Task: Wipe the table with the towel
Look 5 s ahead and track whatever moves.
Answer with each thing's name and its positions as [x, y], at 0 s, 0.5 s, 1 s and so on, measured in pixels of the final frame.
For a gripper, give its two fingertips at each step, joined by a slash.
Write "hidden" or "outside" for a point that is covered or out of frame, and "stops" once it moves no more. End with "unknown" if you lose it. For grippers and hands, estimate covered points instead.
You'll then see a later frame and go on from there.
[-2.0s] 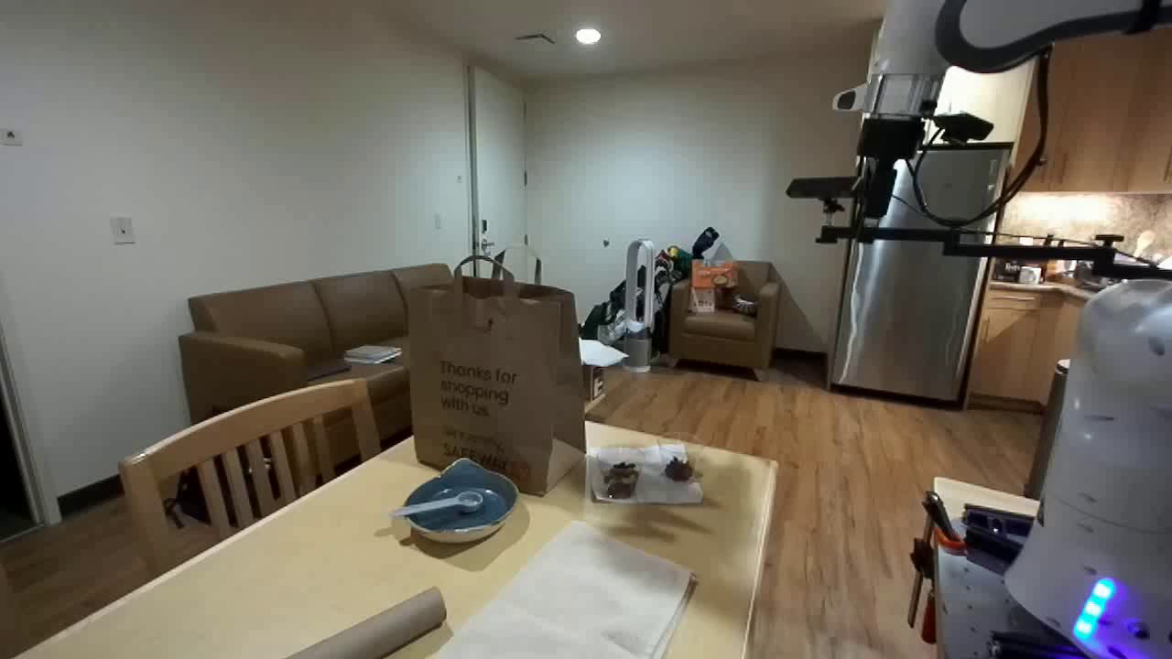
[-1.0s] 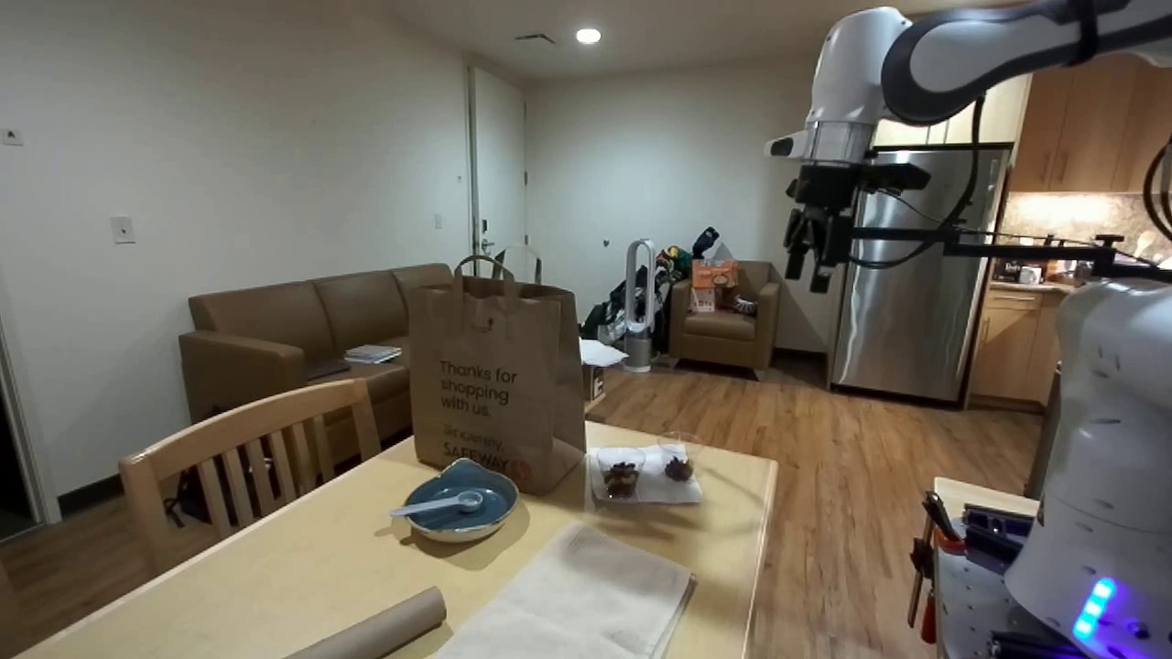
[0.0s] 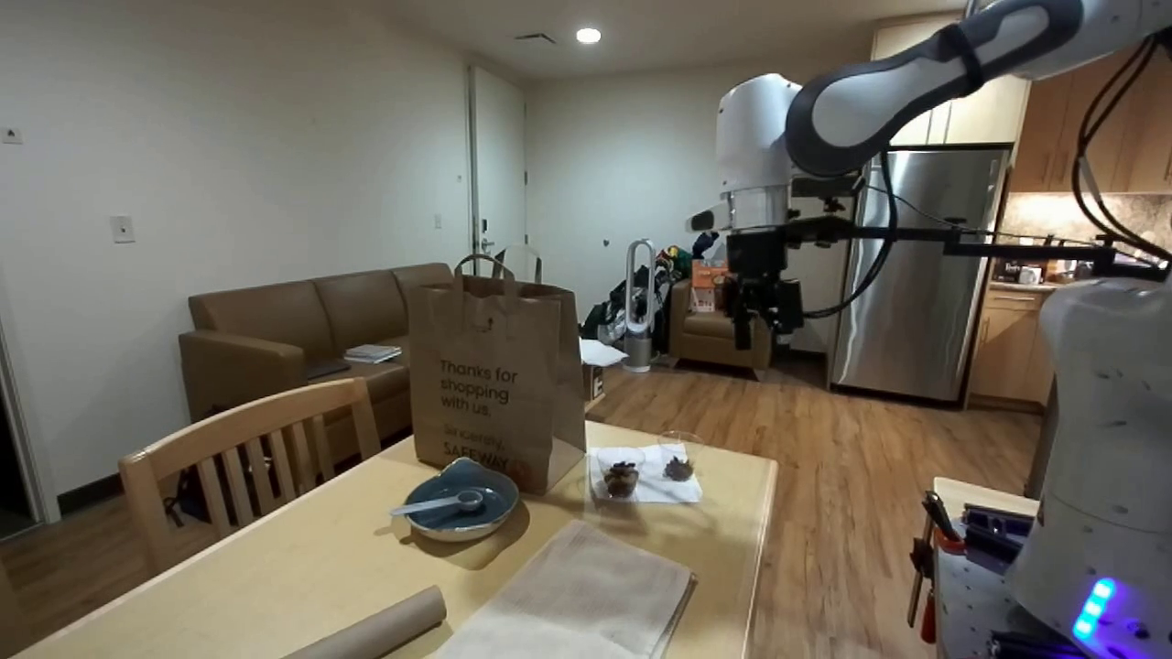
gripper: [745, 350]/[778, 363] [708, 378]/[735, 392] [696, 409]/[709, 445] [701, 447]/[716, 488] [681, 403]/[710, 440] [676, 402]/[703, 439] [656, 396]/[667, 438] [647, 412]/[656, 453] [653, 463]/[644, 496] [653, 476]/[628, 497] [675, 494]/[647, 514]

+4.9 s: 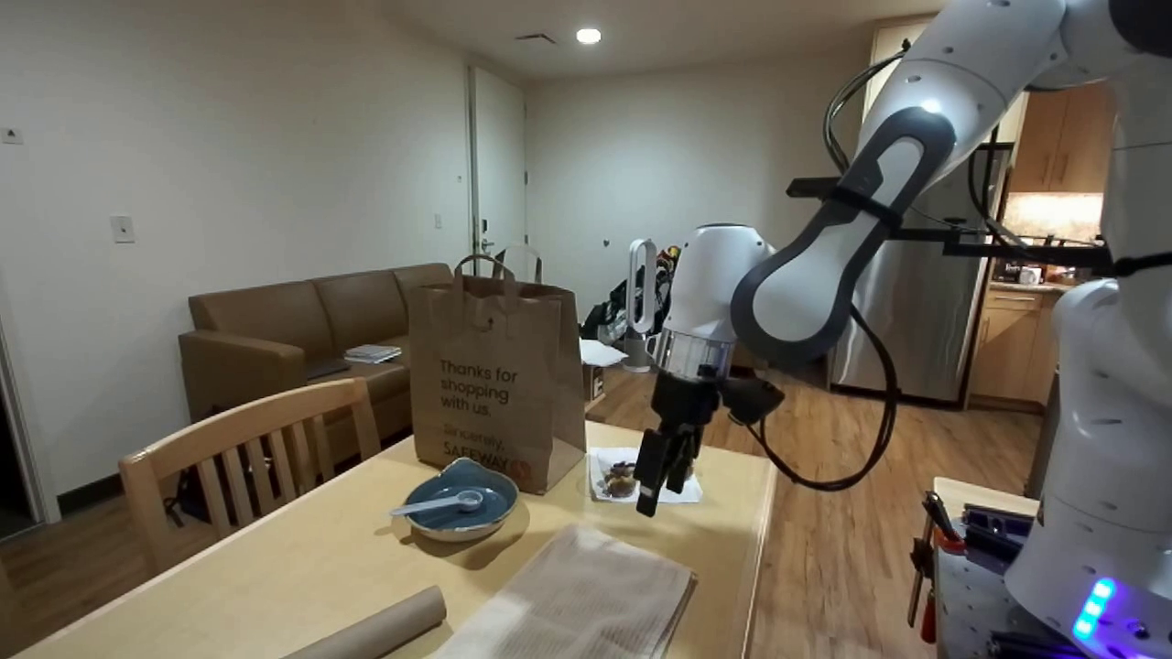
gripper: [674, 492]/[646, 513] [686, 487]/[659, 511] [693, 489]/[665, 514] [710, 495]/[678, 520] [718, 481]/[687, 512] [740, 483]/[706, 516] [747, 496]/[712, 530] [744, 524]/[718, 562] [736, 527]/[714, 568] [675, 530]/[649, 563] [665, 553]/[648, 581]

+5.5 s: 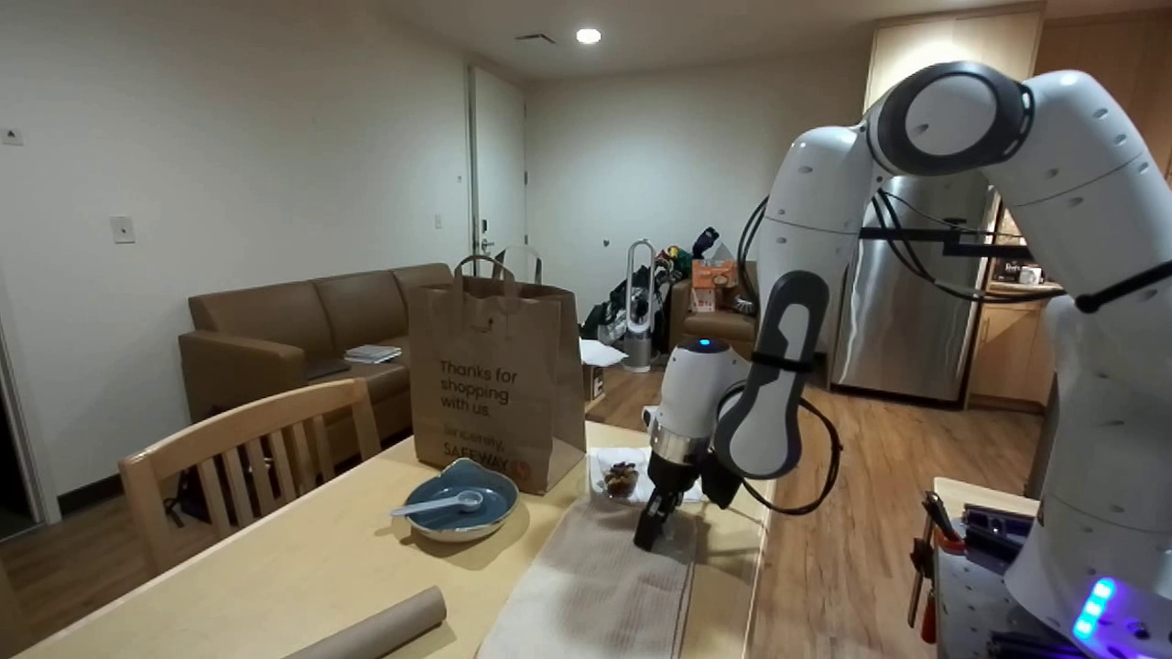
beige towel: [597, 593] [588, 603] [581, 613] [579, 622] [575, 623] [573, 623] [573, 624] [574, 623] [575, 621] [589, 610] [610, 582]
gripper: [658, 537]/[652, 545] [642, 561]/[642, 562] [634, 595]/[633, 596] [625, 615]/[625, 617] [628, 572]/[619, 591] [643, 537]/[625, 571] [620, 562]/[610, 606] [626, 573]/[616, 616] [633, 589]/[626, 624] [636, 585]/[632, 597] [656, 553]/[655, 554]

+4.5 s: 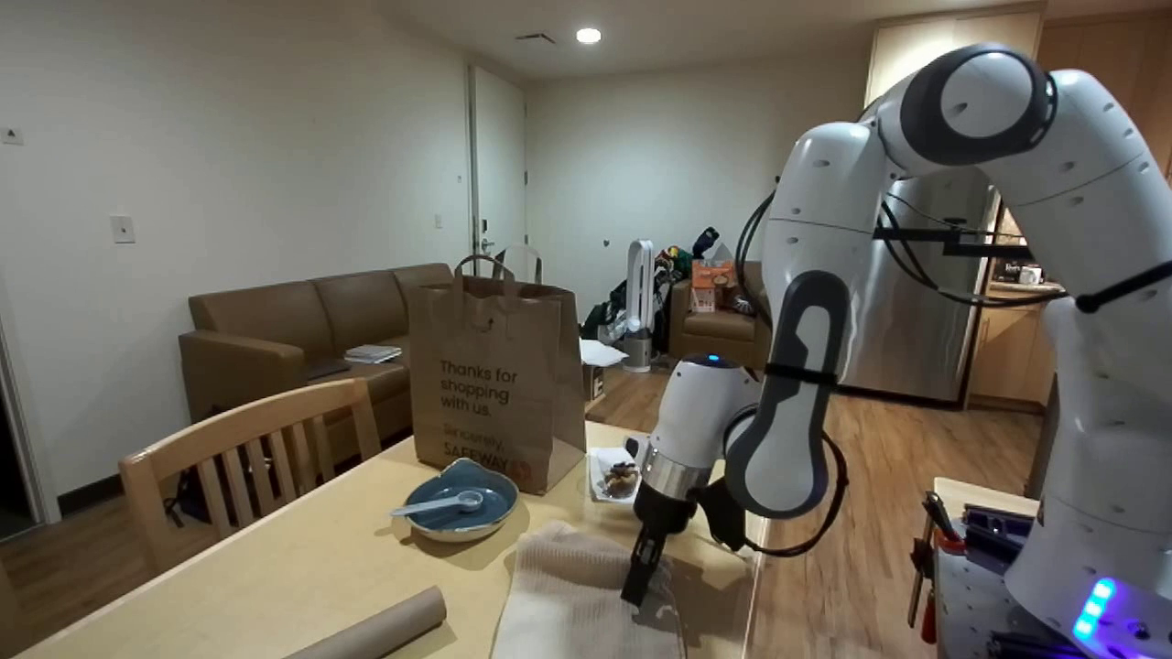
beige towel: [588, 611] [608, 584] [610, 582] [619, 582] [625, 584] [615, 590] [604, 596] [593, 599] [581, 596] stops
gripper: [635, 587]/[630, 601] [655, 553]/[654, 555] [660, 559]/[659, 560] [663, 565]/[662, 566] [670, 552]/[668, 558] [692, 535]/[675, 550] [676, 566]/[670, 571] [627, 611]/[626, 612] [604, 620]/[603, 622] [635, 563]/[634, 564] [646, 555]/[645, 556]

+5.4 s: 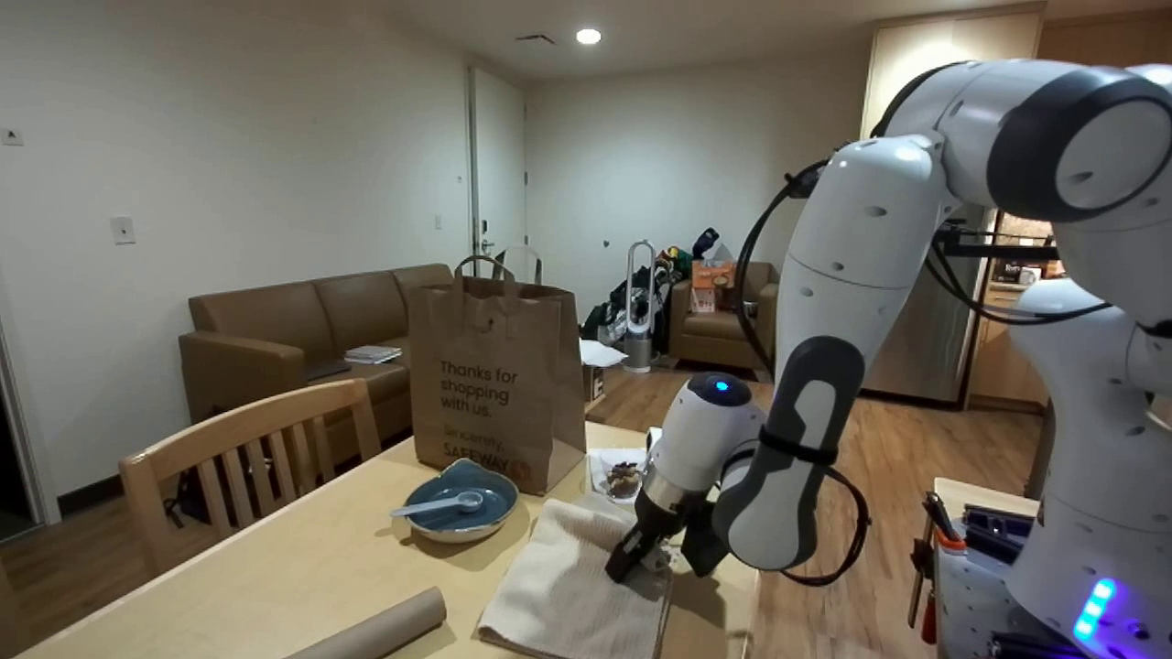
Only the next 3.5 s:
beige towel: [580, 586] [566, 608] [551, 630] [552, 621] [554, 611] [555, 604] stops
gripper: [634, 566]/[633, 567] [604, 620]/[604, 621] [601, 634]/[599, 635] [599, 635]/[597, 636] [637, 586]/[610, 593] [659, 575]/[609, 587] [663, 548]/[612, 562] [650, 539]/[599, 553]

